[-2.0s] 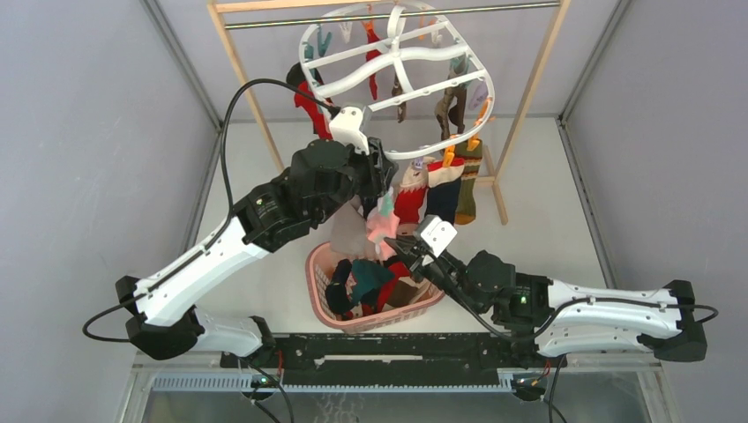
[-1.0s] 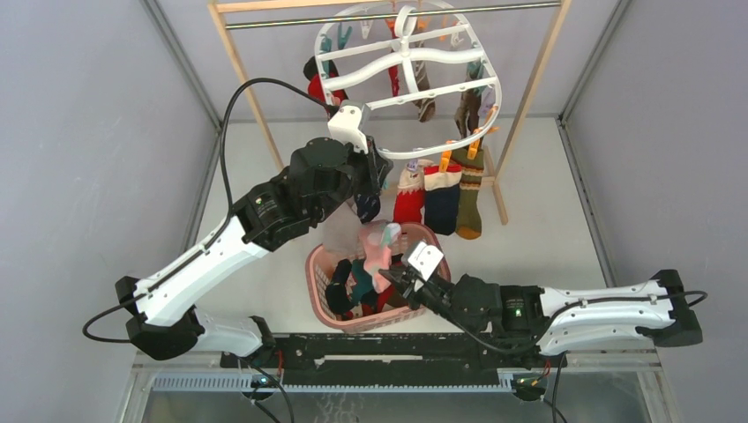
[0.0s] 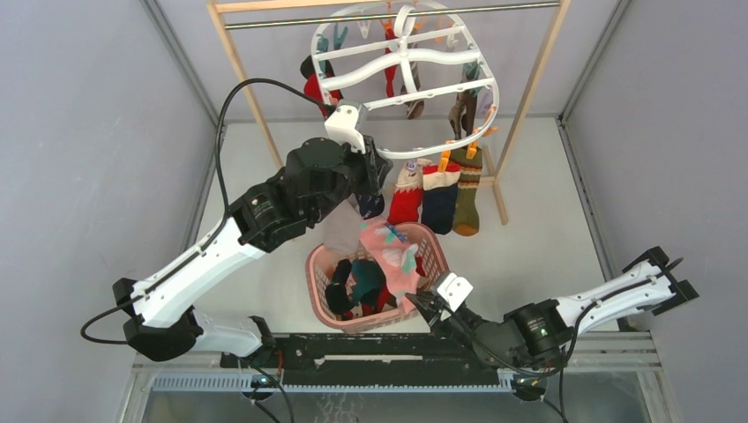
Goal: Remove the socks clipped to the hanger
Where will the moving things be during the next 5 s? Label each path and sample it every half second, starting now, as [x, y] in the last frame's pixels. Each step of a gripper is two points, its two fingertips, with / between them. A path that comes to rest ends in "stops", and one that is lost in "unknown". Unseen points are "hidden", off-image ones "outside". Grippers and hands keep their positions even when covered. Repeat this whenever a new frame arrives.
pink patterned sock: [394, 261] [407, 265] [417, 272] [420, 267] [409, 265] [399, 264] stops
red sock with beige cuff: [407, 197] [408, 198] [403, 199] [405, 200] [413, 199] [422, 198] [431, 194] [440, 191] [450, 187] [463, 191] [456, 205]
purple clip: [411, 166] [411, 166] [411, 167] [413, 167] [423, 164] [434, 162] [445, 160] [454, 158] [464, 154] [473, 150] [471, 152]
robot's left gripper: [382, 160]/[390, 162] [382, 160]/[390, 162] [381, 160]/[389, 161] [378, 159]/[391, 162] [371, 159]/[392, 164] [364, 162]/[392, 168] [362, 162]/[391, 169] [357, 164]/[385, 170] [335, 174]/[362, 180] [328, 179]/[353, 185] [331, 184]/[359, 194]
robot's right gripper: [410, 292]/[410, 292] [423, 294]/[423, 294] [432, 302]/[432, 302] [423, 266]/[423, 266] [384, 278]/[410, 254] [411, 241]/[441, 224] [408, 211]/[439, 200] [408, 215]/[437, 206] [431, 199]/[431, 199] [449, 201]/[449, 201] [448, 231]/[448, 231]

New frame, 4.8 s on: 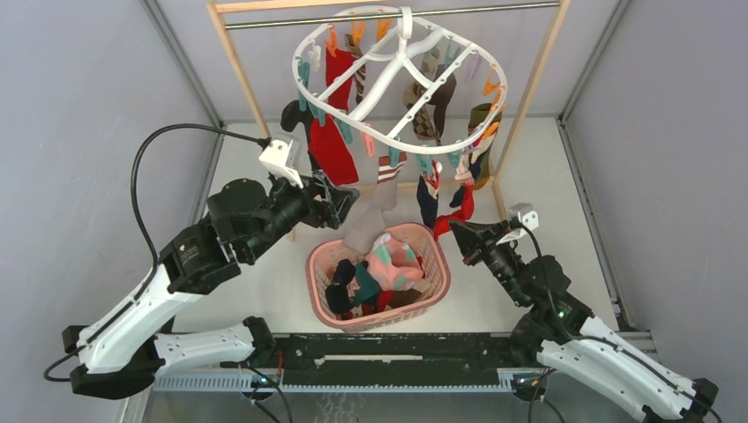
red sock with beige cuff: [459, 201] [448, 215] [410, 224] [396, 218] [404, 216] [407, 222] [406, 221] [402, 215] [404, 210] [397, 206] [390, 201]
purple clip: [472, 151] [470, 156] [442, 165] [403, 170] [390, 170] [392, 171] [403, 170] [418, 170] [428, 169] [425, 169] [413, 169]
robot's left gripper: [328, 182]/[357, 191] [334, 187]/[362, 198] [316, 187]/[344, 197] [311, 187]/[340, 197] [340, 183]/[367, 196] [331, 175]/[361, 186] [343, 217]/[366, 234] [355, 231]/[376, 254] [364, 235]/[380, 254] [371, 243]/[373, 246] [358, 238]/[362, 241]
robot's right gripper: [450, 220]/[450, 220] [440, 241]/[440, 241] [387, 248]/[387, 248] [371, 240]/[371, 240] [406, 237]/[406, 237] [412, 245]/[412, 245] [388, 248]/[388, 248] [377, 241]/[377, 241] [371, 245]/[371, 245] [370, 250]/[373, 247] [416, 247]/[438, 225]

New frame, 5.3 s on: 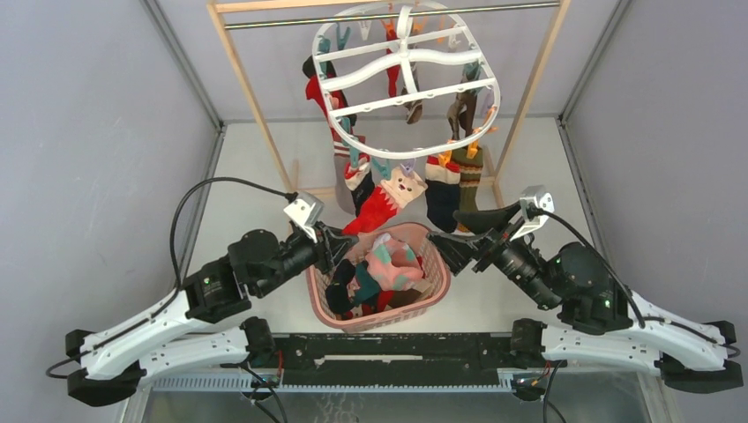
red sock with beige cuff: [387, 199] [378, 201] [370, 202] [367, 208] [361, 214] [360, 216] [358, 215] [340, 255] [334, 272] [340, 271] [352, 274]
purple clip: [406, 169] [389, 168] [373, 167] [376, 169] [380, 171] [385, 171] [385, 168] [381, 172] [383, 170] [397, 169] [418, 169]
robot's left gripper: [353, 233]/[358, 237] [353, 233]/[358, 237] [358, 241]/[361, 245] [355, 246]/[359, 250] [344, 248]/[348, 252] [338, 250]/[342, 255] [334, 252]/[337, 257] [331, 251]/[335, 256] [332, 251]/[336, 256] [339, 255]/[343, 261] [353, 263]/[358, 268]
robot's right gripper: [428, 233]/[452, 213] [415, 204]/[441, 189] [388, 196]/[410, 183] [372, 180]/[396, 168] [372, 177]/[398, 164] [367, 171]/[395, 159] [371, 166]/[389, 159] [382, 158]/[382, 158] [376, 162]/[385, 159] [393, 185]/[415, 175] [467, 227]/[490, 223]

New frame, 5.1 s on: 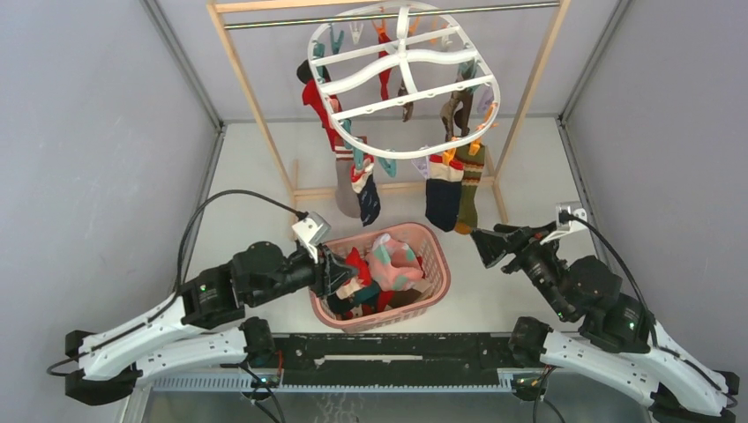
red sock with beige cuff: [354, 275] [349, 285] [344, 294] stops
purple clip: [421, 168] [439, 161] [453, 155] [463, 152] [472, 149] [473, 146] [477, 144] [480, 140] [483, 136] stops
robot's left gripper: [353, 264]/[358, 269] [341, 263]/[351, 269] [335, 258]/[356, 264] [332, 254]/[360, 261] [309, 234]/[341, 240] [248, 201]/[282, 191] [237, 218]/[268, 202] [238, 223]/[268, 210] [233, 213]/[264, 201] [233, 216]/[265, 205] [231, 219]/[263, 207]
robot's right gripper: [472, 228]/[494, 225] [468, 242]/[493, 240] [472, 245]/[500, 243] [478, 242]/[507, 242] [459, 223]/[493, 221] [476, 171]/[511, 174] [498, 202]/[531, 210] [505, 213]/[535, 223] [502, 206]/[533, 214] [499, 200]/[531, 207] [498, 199]/[529, 205]

